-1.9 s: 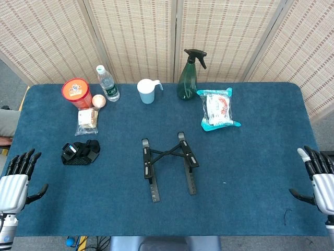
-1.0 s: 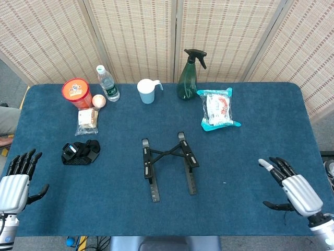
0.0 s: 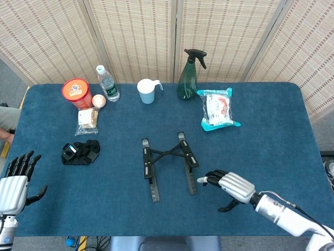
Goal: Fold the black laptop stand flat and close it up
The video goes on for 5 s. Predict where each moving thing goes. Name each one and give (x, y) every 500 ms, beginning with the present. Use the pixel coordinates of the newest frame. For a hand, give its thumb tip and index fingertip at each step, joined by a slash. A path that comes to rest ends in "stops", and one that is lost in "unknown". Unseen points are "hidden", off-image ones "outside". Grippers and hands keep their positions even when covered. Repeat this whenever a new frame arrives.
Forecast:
black folding laptop stand: (169, 164) (169, 163) (169, 162) (166, 155) stops
left robot hand: (46, 186)/(40, 156) (43, 188)/(37, 157) (43, 189)/(37, 159) (42, 191)/(35, 161) stops
right robot hand: (218, 210)/(198, 180) (199, 197)/(179, 168) (188, 177)/(172, 142) (179, 162)/(168, 126) (183, 169)/(171, 134) (188, 173)/(178, 139) (188, 169)/(181, 136) (187, 164)/(179, 134) (187, 164)/(180, 133) (183, 177)/(169, 140) (166, 187)/(147, 148)

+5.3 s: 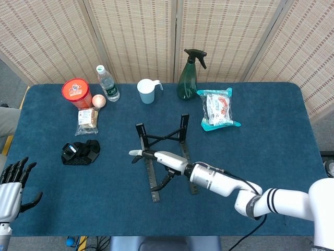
black folding laptop stand: (166, 153) (166, 153) (166, 153) (166, 153) (166, 153) (166, 153) (166, 153) (167, 157) (169, 164) stops
left robot hand: (42, 193)/(36, 163) (41, 194)/(35, 165) (39, 195)/(33, 165) (38, 195)/(31, 166) (39, 193)/(33, 164) (44, 189)/(39, 159) (50, 185)/(46, 155) (57, 181)/(54, 152) (57, 177)/(53, 147) (74, 167)/(77, 139) (102, 159)/(110, 132)
right robot hand: (151, 190)/(129, 153) (139, 185)/(123, 152) (137, 177)/(125, 144) (139, 173)/(126, 139) (158, 167)/(144, 127) (194, 147)/(185, 102) (195, 139)/(191, 98) (191, 156)/(181, 115) (205, 184)/(186, 141) (214, 186)/(193, 147) (212, 187)/(186, 161)

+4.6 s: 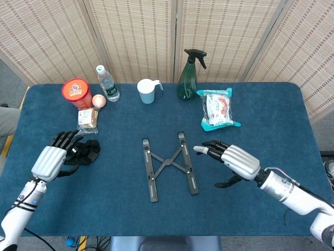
left robot hand: (78, 165)/(83, 137) (109, 157)/(117, 130) (122, 158)/(131, 132) (134, 159)/(143, 133) (136, 159)/(145, 133) (137, 159)/(145, 134) (140, 160)/(147, 135) (142, 161)/(150, 136) (145, 161)/(152, 136) (146, 161)/(153, 136) (147, 161)/(155, 137)
right robot hand: (215, 185)/(194, 148) (211, 187)/(184, 164) (209, 181)/(183, 161) (205, 178)/(181, 159) (198, 183)/(175, 165) (196, 183)/(173, 164) (194, 184)/(172, 165) (192, 183)/(170, 164) (191, 183)/(168, 165) (186, 182)/(162, 164) (180, 182)/(155, 164)

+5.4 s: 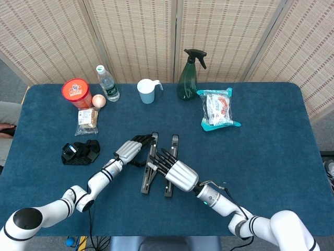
left robot hand: (147, 162)/(155, 138) (142, 161)/(150, 135) (124, 151)/(128, 124) (116, 148)/(119, 120) (112, 147)/(114, 120) (111, 146)/(112, 119) stops
right robot hand: (173, 181)/(148, 164) (172, 181)/(147, 163) (177, 190)/(147, 172) (177, 188)/(144, 175) (173, 183)/(142, 175) (172, 182)/(140, 174) (170, 181)/(138, 174) (168, 181)/(136, 173) (166, 181)/(139, 174) (165, 180)/(139, 172) (172, 173)/(144, 157)

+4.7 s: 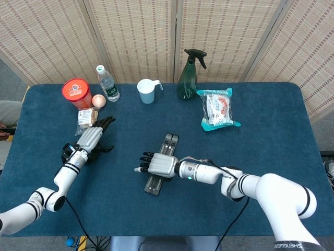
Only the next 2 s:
left robot hand: (114, 146)/(115, 119) (111, 144)/(112, 116) (86, 148)/(88, 114) (63, 159)/(59, 127) (49, 173)/(40, 143)
right robot hand: (165, 179)/(135, 169) (177, 168)/(150, 149) (222, 157)/(208, 127) (262, 162)/(261, 127) (282, 175)/(287, 139)

